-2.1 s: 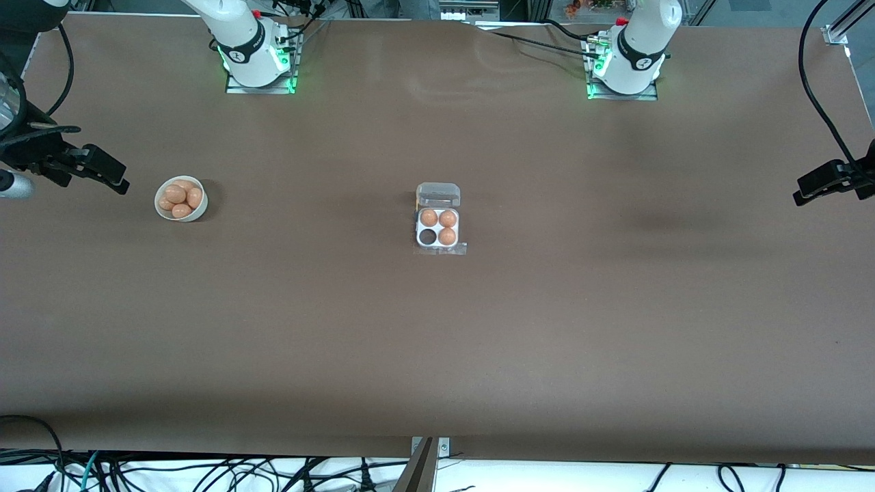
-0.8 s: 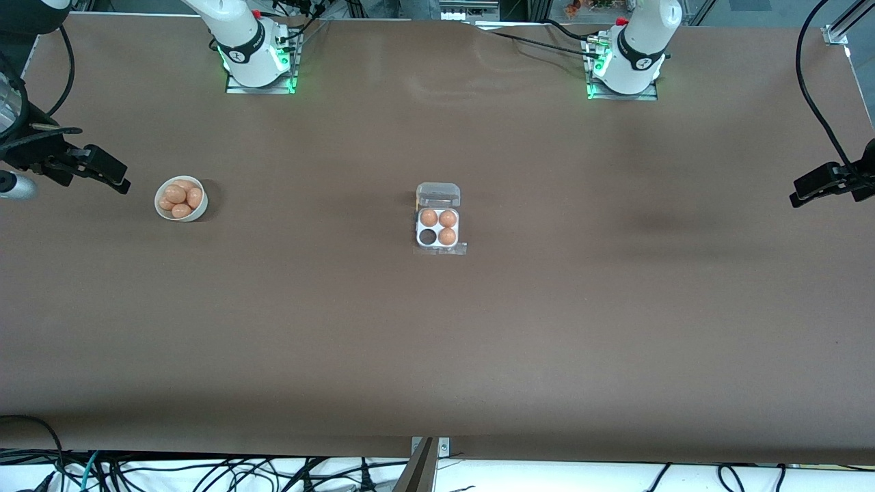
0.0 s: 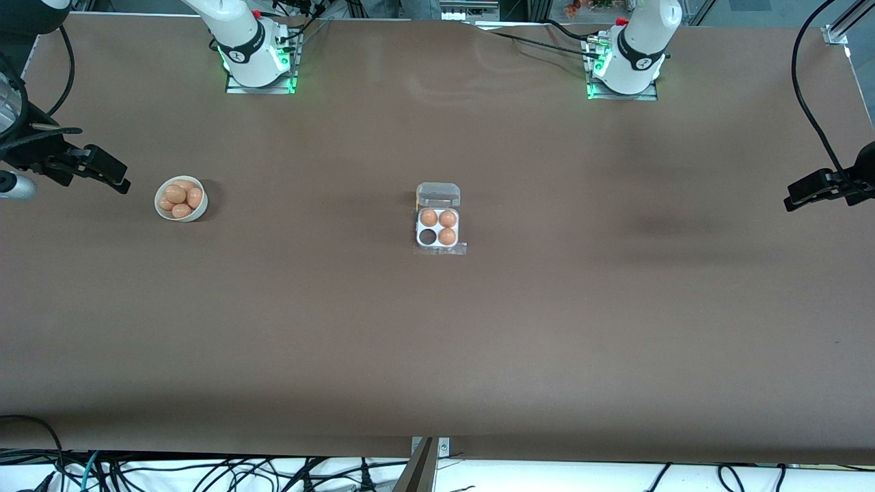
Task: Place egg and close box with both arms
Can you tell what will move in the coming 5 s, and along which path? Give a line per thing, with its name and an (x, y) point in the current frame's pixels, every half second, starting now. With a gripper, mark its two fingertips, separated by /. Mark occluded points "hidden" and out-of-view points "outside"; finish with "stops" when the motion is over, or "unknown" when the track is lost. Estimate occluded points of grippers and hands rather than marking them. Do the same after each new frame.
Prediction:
robot's left gripper: (789, 206)/(846, 200) (786, 206)/(842, 200) (781, 206)/(837, 201) (781, 206)/(837, 201) (776, 206)/(833, 201) stops
robot's right gripper: (72, 182)/(125, 189) (72, 181)/(125, 188) (73, 181)/(125, 188) (73, 181)/(126, 188) (92, 187)/(143, 194) (131, 206)/(176, 212) (150, 198)/(191, 203) (143, 199)/(181, 201) (148, 200)/(185, 200) (152, 198)/(189, 197) (157, 195)/(191, 194)

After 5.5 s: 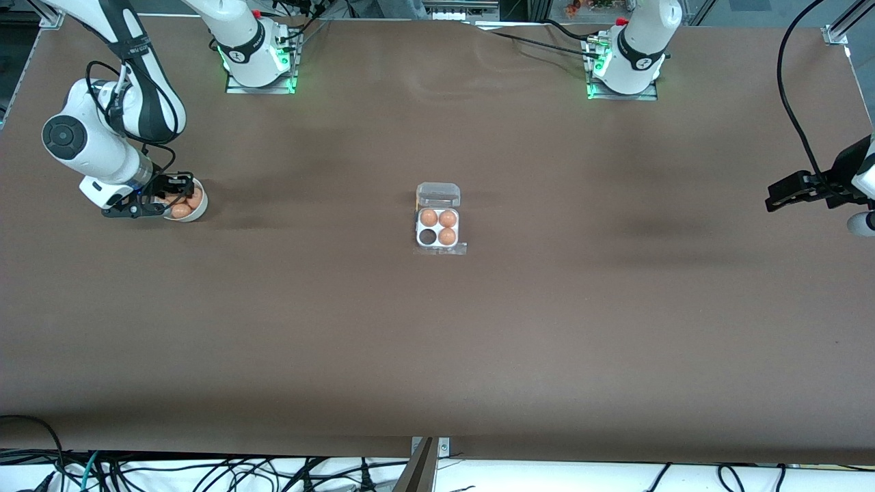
brown egg: (175, 194) (175, 194) (175, 194) (172, 199) (181, 206) (232, 216) hidden hidden hidden hidden hidden
robot's left gripper: (770, 206)/(826, 202) (769, 206)/(825, 203) (765, 206)/(821, 203) (764, 206)/(820, 203) (763, 206)/(819, 203) (764, 206)/(820, 203) (764, 206)/(820, 203) (764, 206)/(820, 203) (764, 206)/(820, 203) (762, 206)/(818, 203) (705, 193)/(760, 197)
robot's right gripper: (163, 196)/(188, 195) (166, 196)/(186, 195) (167, 196)/(185, 195) (160, 195)/(179, 195) (172, 203)/(193, 202) (240, 218)/(261, 219) (330, 224)/(349, 229) (389, 220)/(407, 227) (414, 224)/(431, 230) (419, 220)/(436, 227) (424, 224)/(441, 231)

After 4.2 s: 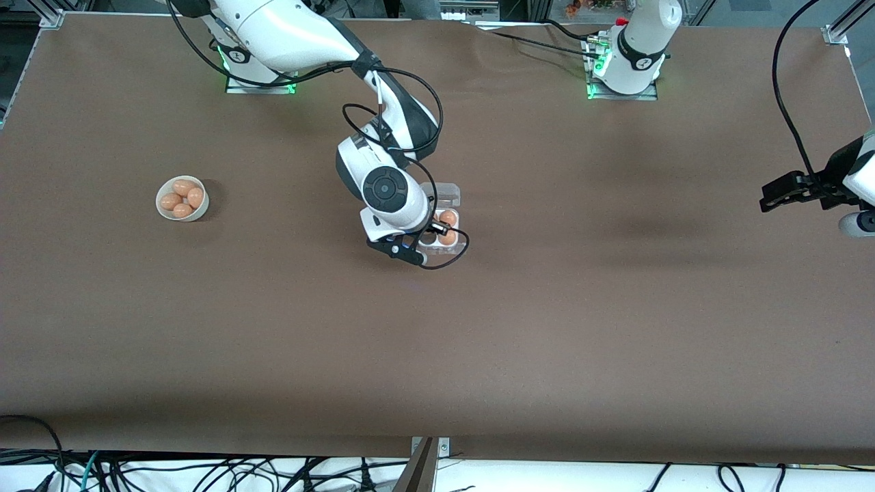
robot's left gripper: (764, 206)/(820, 203) (747, 203)/(803, 202) (684, 190)/(736, 196) (627, 178)/(648, 184) (570, 170)/(573, 171) (511, 156)/(513, 157) (470, 149)/(472, 149) (453, 156)/(455, 156) (443, 172)/(445, 172) (444, 186)/(447, 186) (453, 204)/(455, 203)
robot's right gripper: (416, 223)/(433, 229) (422, 221)/(439, 227) (423, 227)/(439, 233) (418, 231)/(439, 240) (405, 242)/(438, 256) (328, 255)/(365, 268) (246, 258)/(290, 264) (141, 234)/(189, 237) (76, 185)/(130, 189) stops

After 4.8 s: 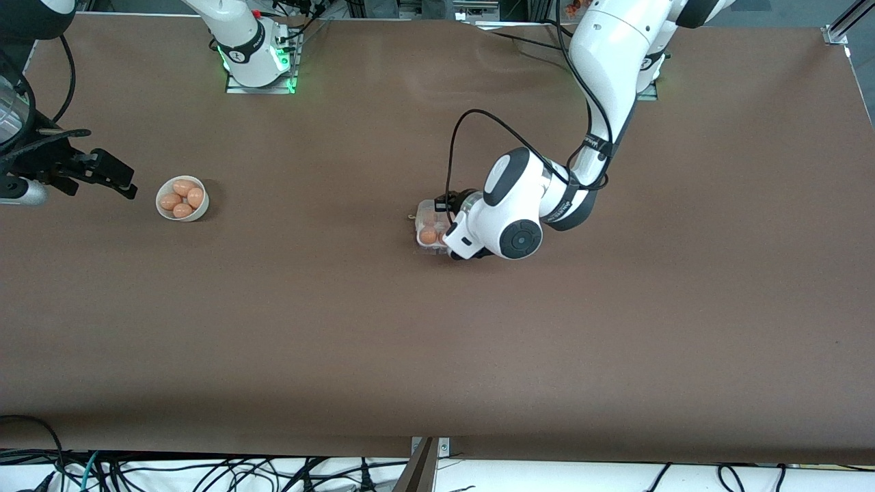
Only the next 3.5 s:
robot's left gripper: (449, 194)/(451, 194) (477, 241)/(493, 237) (558, 280)/(603, 269) (643, 295)/(693, 285) (693, 292)/(747, 283) (765, 258)/(826, 252) (728, 223)/(783, 224) (724, 222)/(777, 220)

